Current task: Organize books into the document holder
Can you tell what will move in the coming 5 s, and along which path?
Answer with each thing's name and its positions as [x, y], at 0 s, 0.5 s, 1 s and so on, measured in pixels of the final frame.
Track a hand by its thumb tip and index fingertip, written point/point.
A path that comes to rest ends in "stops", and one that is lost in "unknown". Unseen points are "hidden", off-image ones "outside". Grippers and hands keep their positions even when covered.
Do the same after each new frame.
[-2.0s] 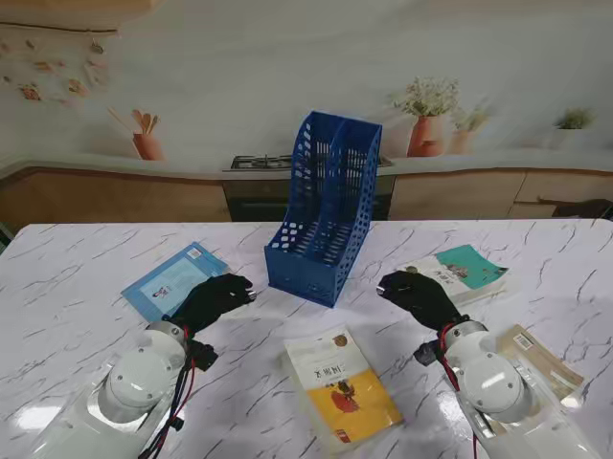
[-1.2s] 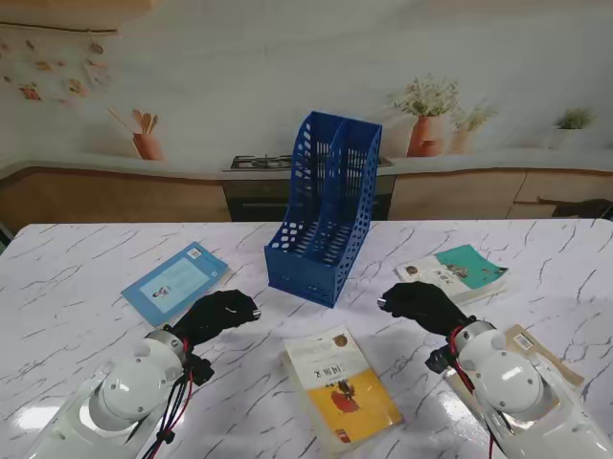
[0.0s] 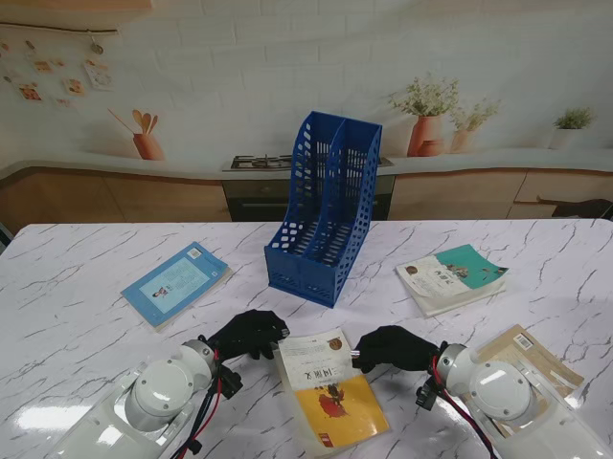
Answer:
yellow and white book: [330, 390] [326, 392] [326, 392] [324, 386] [325, 378] [329, 370] [329, 369] [329, 369] [330, 369] [329, 370] [322, 371]
left hand: [285, 333]/[282, 331] [279, 324]/[274, 326] [284, 343]/[279, 346] [296, 329]/[288, 333] [298, 321]/[290, 326] [297, 313]/[290, 319] [289, 316]/[282, 325] [286, 327]/[275, 344] [290, 323]/[281, 341] [293, 323]/[285, 341] [295, 320]/[288, 337]
right hand: [353, 354]/[356, 362] [351, 355]/[353, 363] [350, 355]/[352, 363] [348, 344]/[352, 354] [344, 334]/[348, 343] [350, 324]/[354, 331] [359, 323]/[369, 330] [356, 324]/[374, 332] [345, 319]/[363, 331] [341, 319]/[358, 332] [339, 319]/[354, 334]

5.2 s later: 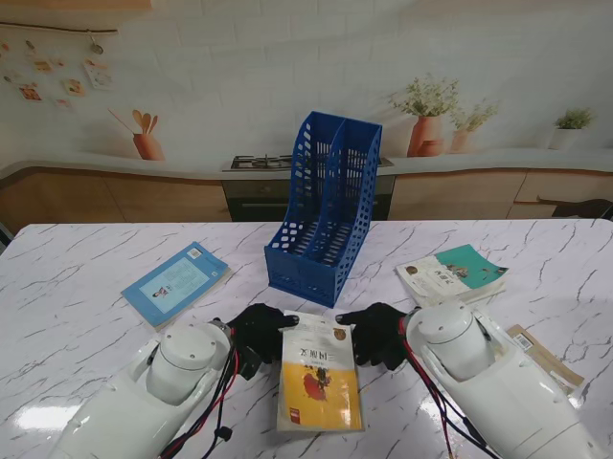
yellow and white book: [320, 371] [310, 365] [306, 360] [300, 360] [300, 370] [303, 380] [301, 381] [311, 375] [320, 370] [333, 362] [355, 352]
left hand: [296, 319]/[289, 336] [297, 318]/[290, 333] [299, 317]/[292, 332] [301, 317]/[292, 332] [308, 332]/[295, 335] [307, 342]/[293, 331] [301, 341]/[288, 317] [301, 337]/[293, 314] [301, 332]/[297, 310] [297, 322]/[299, 303] [289, 298]/[296, 280]
right hand: [338, 318]/[352, 335] [328, 315]/[339, 332] [326, 307]/[334, 323] [322, 303]/[325, 317] [318, 305]/[322, 318] [319, 308]/[322, 320] [324, 313]/[328, 321] [326, 318]/[331, 317] [328, 324]/[334, 313] [332, 322]/[340, 304] [345, 310]/[354, 287]

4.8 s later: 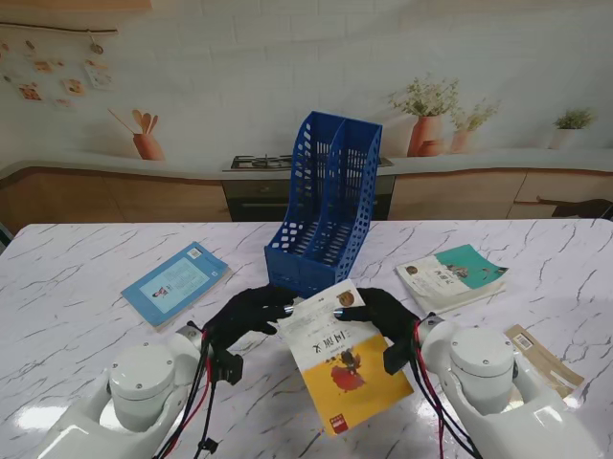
yellow and white book: [344, 356] [368, 347] [377, 338] [375, 330] [375, 326] [371, 323] [363, 318] [323, 277] [288, 233] [271, 207] [264, 198]
left hand: [290, 310]/[297, 295] [293, 285]/[300, 264] [329, 278]/[344, 255] [339, 298]/[348, 272] [340, 310]/[341, 275] [340, 313]/[337, 275] [333, 309]/[327, 271] [300, 272]/[295, 229] [270, 231]/[266, 188] [256, 205]/[252, 165] [250, 193]/[245, 156]
right hand: [337, 313]/[347, 293] [354, 306]/[362, 280] [362, 299]/[371, 270] [361, 291]/[370, 262] [357, 286]/[364, 258] [355, 279]/[363, 254] [376, 253]/[375, 245] [396, 248]/[396, 258] [406, 246]/[405, 261] [408, 248]/[407, 262] [408, 251]/[408, 264]

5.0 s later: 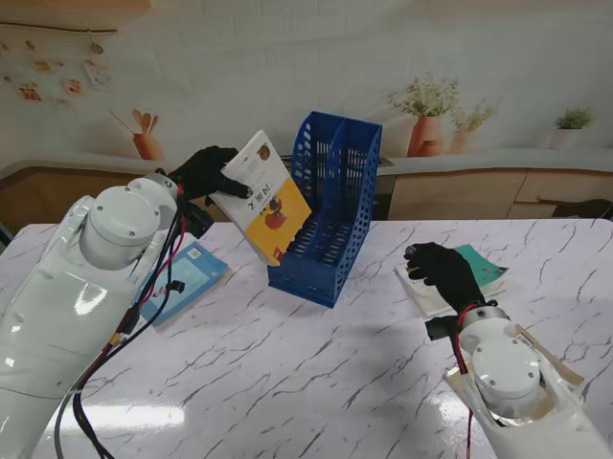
yellow and white book: [263, 197] [273, 187] [282, 176] [287, 180] [290, 192] [292, 203] [294, 213] [295, 218] [297, 220] [294, 219] [290, 218]
left hand: [250, 192]/[244, 156] [263, 181]/[257, 143] [273, 167]/[264, 129] [282, 173]/[274, 135] [287, 183]/[282, 148] [289, 196]/[288, 162] [293, 208]/[290, 176] [296, 213]/[293, 183] [299, 214]/[297, 186] [297, 196]/[290, 183] [288, 166]/[282, 158]

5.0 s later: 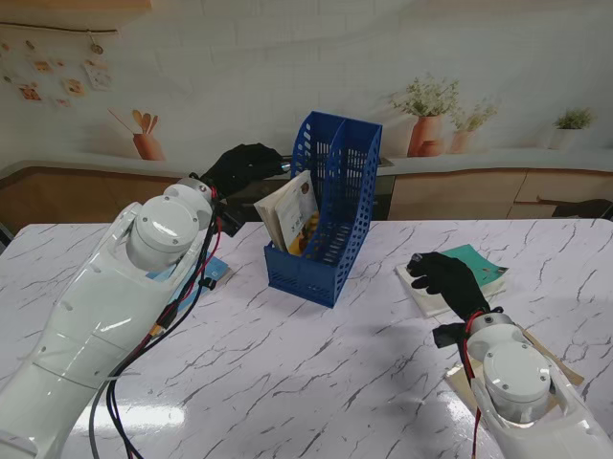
light blue book: [176, 284] [176, 284] [176, 284] [176, 284] [176, 284] [176, 284] [176, 284] [176, 284] [178, 285] [188, 302] [208, 336]
left hand: [288, 166]/[282, 158] [289, 179]/[285, 165] [289, 210]/[287, 193] [293, 253]/[295, 238] [292, 283]/[296, 269] [266, 294]/[267, 280] [221, 289]/[219, 272] [202, 280]/[198, 264] [206, 287]/[199, 276] [214, 297]/[206, 298] [233, 327]/[226, 336]
right hand: [415, 257]/[409, 271] [413, 257]/[408, 271] [409, 260]/[403, 273] [409, 263]/[403, 274] [409, 264]/[404, 276] [407, 265]/[402, 276] [405, 265]/[400, 276] [403, 265]/[399, 276] [402, 266]/[398, 277] stops

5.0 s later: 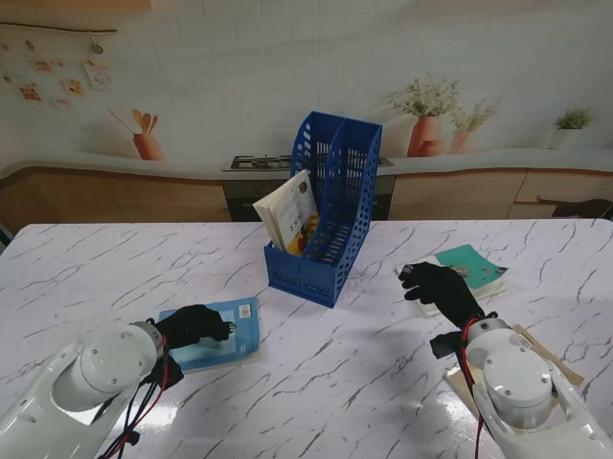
light blue book: [208, 336] [208, 359] [208, 359] [232, 363] [266, 375] [299, 382] [315, 382] [318, 382] [327, 383] [335, 385] [340, 385]
left hand: [233, 327]/[226, 336] [214, 328]/[206, 331] [198, 329]/[191, 333] [210, 330]/[205, 338] [254, 328]/[250, 338] [299, 324]/[295, 333] [317, 317]/[313, 320] [306, 314]/[300, 311] [307, 324]/[301, 323] [308, 333]/[302, 336] [303, 335]/[297, 339]
right hand: [406, 269]/[401, 279] [403, 270]/[399, 280] [404, 268]/[399, 279] [406, 267]/[401, 278] [407, 268]/[402, 279] [403, 272]/[398, 283] [389, 283]/[384, 293] [373, 298]/[367, 308] [367, 308]/[363, 318] [362, 318]/[360, 328] [364, 318]/[362, 329]

